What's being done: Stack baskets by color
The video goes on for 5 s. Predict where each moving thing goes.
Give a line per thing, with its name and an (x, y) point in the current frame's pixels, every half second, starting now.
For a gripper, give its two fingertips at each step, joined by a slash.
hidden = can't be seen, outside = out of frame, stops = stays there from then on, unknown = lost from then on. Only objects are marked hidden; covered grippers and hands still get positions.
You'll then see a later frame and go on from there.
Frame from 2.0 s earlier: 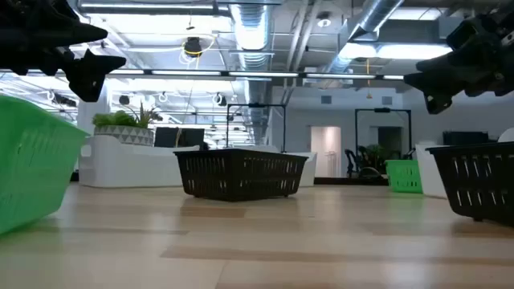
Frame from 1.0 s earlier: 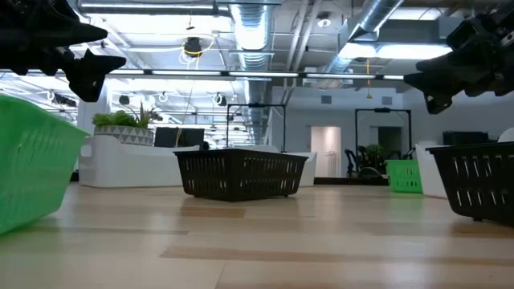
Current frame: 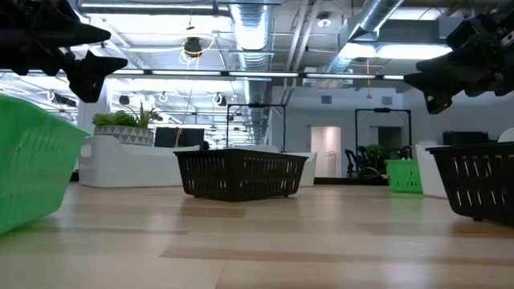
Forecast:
robot's left gripper: (126, 63)/(110, 38) (126, 62)/(110, 39) (131, 58)/(118, 35) (131, 31)/(118, 1) (138, 19)/outside (154, 43)/(163, 30) (152, 83)/(162, 75) (160, 110)/(170, 104) (160, 125)/(169, 123) (153, 156)/(159, 161) (143, 185)/(145, 188)
robot's right gripper: (420, 66)/(407, 80) (420, 58)/(406, 72) (418, 51)/(405, 66) (405, 49)/(398, 65) (413, 9)/(405, 27) (396, 60)/(397, 73) (385, 78)/(387, 87) (378, 87)/(381, 94) (377, 95)/(380, 102) stops

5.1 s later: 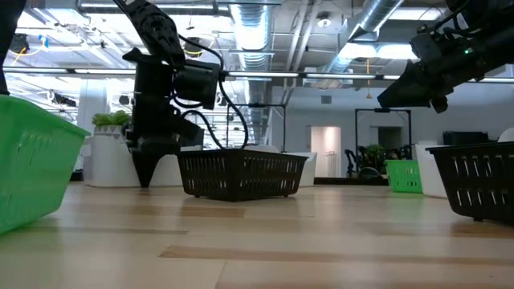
white plastic basket: (142, 163) (158, 145) (185, 102) (222, 80) (253, 92) (269, 118) (267, 132) (259, 136) stops
robot's left gripper: (143, 185)/(143, 186) (155, 167)/(155, 167) (190, 118)/(190, 118) (252, 85)/(252, 85) (281, 101)/(281, 101) (295, 132)/(295, 132) (286, 145)/(286, 145) (278, 150)/(278, 150) (274, 150)/(274, 150) (275, 151)/(275, 151) (270, 152)/(270, 152)

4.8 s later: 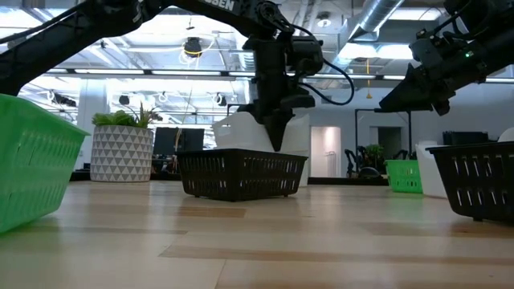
white plastic basket: (261, 136) (259, 137) (261, 140) (263, 154) stops
white plastic basket: (478, 166) (478, 166) (478, 166) (478, 166) (478, 166) (478, 166) (478, 166) (478, 166) (463, 167) (428, 167) (388, 168)
green slotted basket: (424, 177) (424, 177) (424, 177) (424, 177) (424, 177) (424, 177) (424, 177) (424, 177) (413, 176) (406, 176) hidden
robot's left gripper: (276, 152)/(276, 152) (268, 152)/(268, 152) (272, 152)/(272, 152) (271, 152)/(279, 152) (273, 146)/(281, 147) (286, 110)/(294, 108) outside outside outside outside outside
robot's right gripper: (379, 101)/(382, 107) (379, 101)/(382, 107) (379, 101)/(382, 107) (379, 101)/(382, 108) (379, 101)/(382, 107) (380, 104)/(384, 110) (380, 99)/(383, 107) (411, 124)/(415, 127) (443, 174)/(449, 174) (360, 183)/(364, 183) (316, 133)/(318, 135)

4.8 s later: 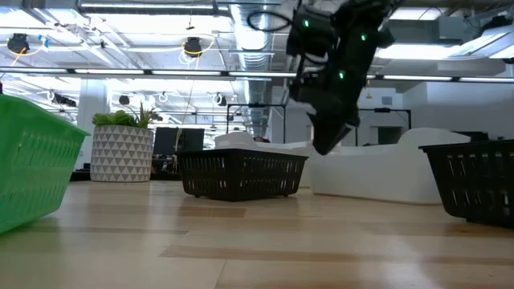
white plastic basket: (389, 168) (388, 168) (388, 168) (387, 168) (386, 168) (385, 168) (378, 156) (360, 127) (337, 100) (310, 84) (289, 78)
robot's left gripper: outside outside (287, 16)/(286, 14) (331, 90)/(321, 101) (374, 105)/(357, 120) (381, 172)/(363, 193) (367, 196)/(366, 198) (375, 164)/(375, 164) (357, 120)/(357, 120) (331, 104)/(331, 104) (302, 97)/(302, 97)
robot's right gripper: (313, 158)/(315, 159) (365, 99)/(367, 102) (444, 79)/(447, 83) (464, 74)/(466, 79) (492, 66)/(493, 71) (507, 61)/(508, 67) (507, 62)/(507, 68) (506, 61)/(507, 67) (506, 62)/(507, 67) (503, 62)/(504, 68) (487, 66)/(489, 71)

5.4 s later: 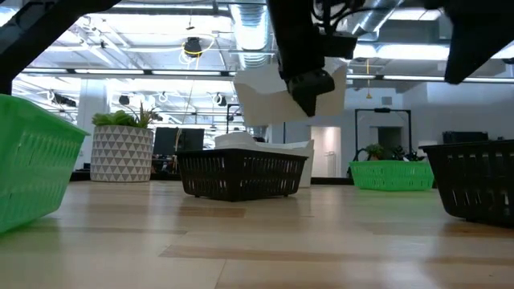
white plastic basket: (291, 93) (286, 103) (263, 65) (254, 69) (261, 89) (261, 106) (256, 118) (255, 123) stops
robot's left gripper: (310, 115)/(310, 115) (303, 123)/(303, 123) (285, 76)/(285, 76) (287, 84)/(287, 84) (295, 100)/(295, 100) (289, 118)/(289, 118) (281, 132)/(281, 132) (276, 137)/(276, 137) (277, 139)/(277, 139) stops
robot's right gripper: (446, 83)/(450, 86) (430, 89)/(435, 88) (455, 86)/(459, 85) outside outside stops

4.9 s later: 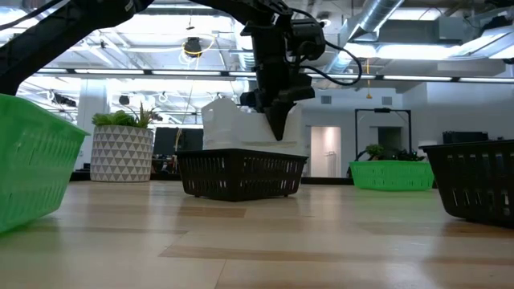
white plastic basket: (254, 157) (255, 157) (255, 157) (255, 157) (255, 157) (255, 157) (255, 157) (243, 159) stops
white plastic basket: (251, 125) (254, 126) (255, 141) (255, 144) (255, 144) (255, 144) (255, 144) (243, 150) stops
white plastic basket: (255, 167) (255, 167) (257, 167) (257, 167) (257, 167) (257, 167) (257, 167) (244, 167) stops
robot's left gripper: (278, 140)/(278, 140) (282, 140)/(282, 140) (282, 139)/(288, 139) (282, 137)/(290, 138) (291, 114)/(298, 114) (310, 80)/(316, 75) (306, 140)/(306, 140) (278, 161)/(278, 161) (295, 131)/(295, 131) (246, 31)/(246, 31) outside
robot's right gripper: outside outside outside outside outside outside outside outside (453, 103)/(460, 103) (392, 111)/(398, 110) (393, 153)/(397, 150)

